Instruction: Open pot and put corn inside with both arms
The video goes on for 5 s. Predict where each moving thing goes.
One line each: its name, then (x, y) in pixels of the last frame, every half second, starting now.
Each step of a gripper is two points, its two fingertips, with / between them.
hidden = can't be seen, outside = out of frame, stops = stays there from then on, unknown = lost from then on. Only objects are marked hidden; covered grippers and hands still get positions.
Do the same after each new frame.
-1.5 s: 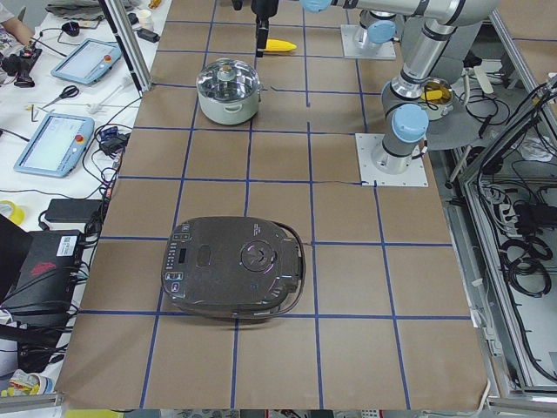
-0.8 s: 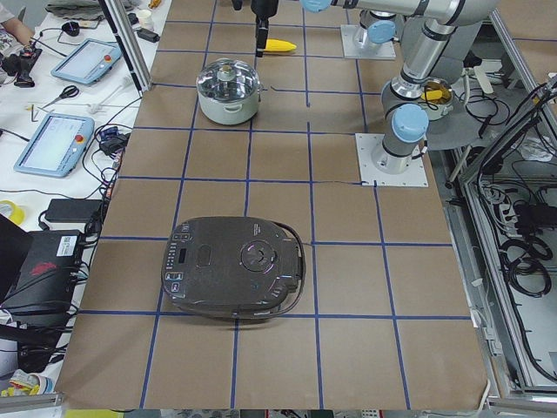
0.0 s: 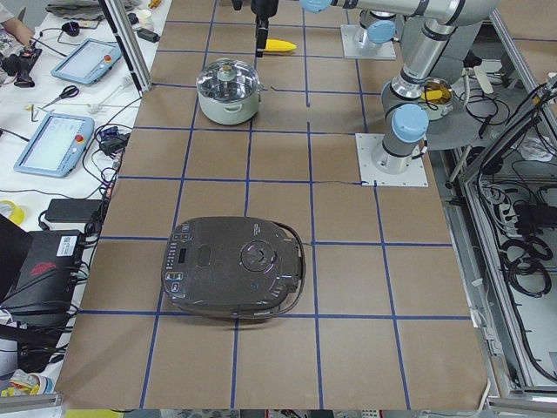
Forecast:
glass pot lid: (228, 80) (228, 80) (228, 80) (228, 80) (228, 80) (228, 80) (228, 80) (227, 79) (227, 78) (226, 85) (223, 110)
robot's left gripper: (258, 59)/(258, 42) (257, 60)/(256, 43) (251, 63)/(250, 46) (234, 70)/(234, 53) (221, 73)/(221, 57) (216, 75)/(217, 60) (218, 78)/(219, 64) (223, 81)/(224, 68) (223, 79)/(223, 71) (218, 78)/(219, 70) (210, 102)/(211, 93)

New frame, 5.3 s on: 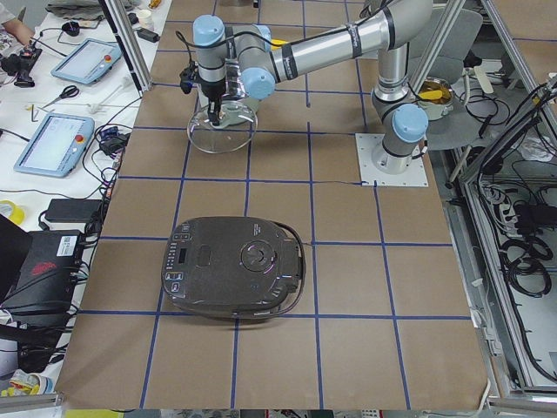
glass pot lid: (222, 127) (229, 149) (235, 171) (236, 178) stops
yellow corn cob: (276, 45) (276, 45) (276, 45) (269, 39) (259, 31) (246, 32) (233, 38) (232, 56) (230, 75) (229, 85) (228, 88)
robot's left gripper: (217, 127)/(218, 117) (226, 160)/(227, 149) (232, 176)/(233, 166) (230, 181)/(231, 170) (230, 180)/(231, 170) (230, 181)/(231, 170) (227, 179)/(229, 163) (228, 156)/(231, 137) (242, 122)/(244, 101) (247, 93)/(248, 74) (249, 87)/(248, 69)
robot's right gripper: (255, 11)/(257, 0) (264, 42)/(265, 31) (271, 54)/(271, 43) (272, 53)/(272, 47) (259, 43)/(259, 38) (243, 31)/(245, 27) (227, 48)/(229, 44) (220, 72)/(223, 68) (225, 87)/(227, 83) (227, 91)/(230, 84) (233, 69)/(238, 58)

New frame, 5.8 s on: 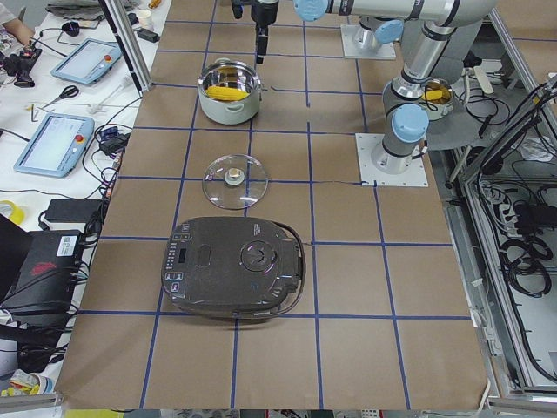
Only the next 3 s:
robot's right gripper: (247, 9)/outside outside stops

